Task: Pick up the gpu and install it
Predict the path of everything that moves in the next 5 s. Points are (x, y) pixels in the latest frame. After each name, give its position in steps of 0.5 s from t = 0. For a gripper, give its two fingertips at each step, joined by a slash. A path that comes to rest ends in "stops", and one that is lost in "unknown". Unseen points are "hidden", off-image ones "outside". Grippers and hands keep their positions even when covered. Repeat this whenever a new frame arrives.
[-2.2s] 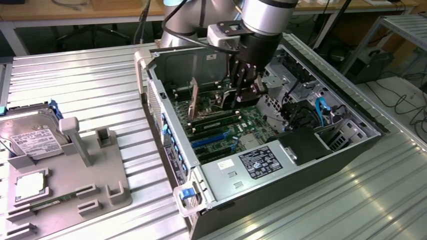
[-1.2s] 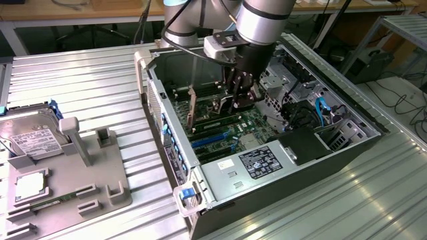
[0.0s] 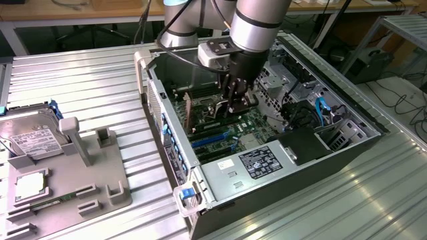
graphics card with metal bracket: (220, 109) (218, 112) (217, 114) (216, 116) (215, 118) (213, 121) (212, 122) (212, 124) (211, 126) stops
gripper: (225, 110)/(228, 115) (223, 112)/(227, 118) (223, 115)/(226, 121) (221, 117)/(224, 122) (221, 119)/(225, 125) (219, 121)/(223, 126) (218, 124)/(222, 129) (218, 125)/(221, 131) (216, 126)/(220, 132) stops

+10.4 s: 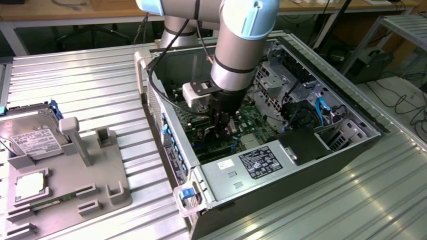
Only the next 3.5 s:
gripper: (212, 135)/(215, 140) (212, 135)/(215, 140) (211, 132)/(216, 142) (212, 128)/(217, 138) (213, 121)/(219, 132) (214, 116)/(220, 126) (215, 118)/(219, 124) (217, 121)/(217, 121)

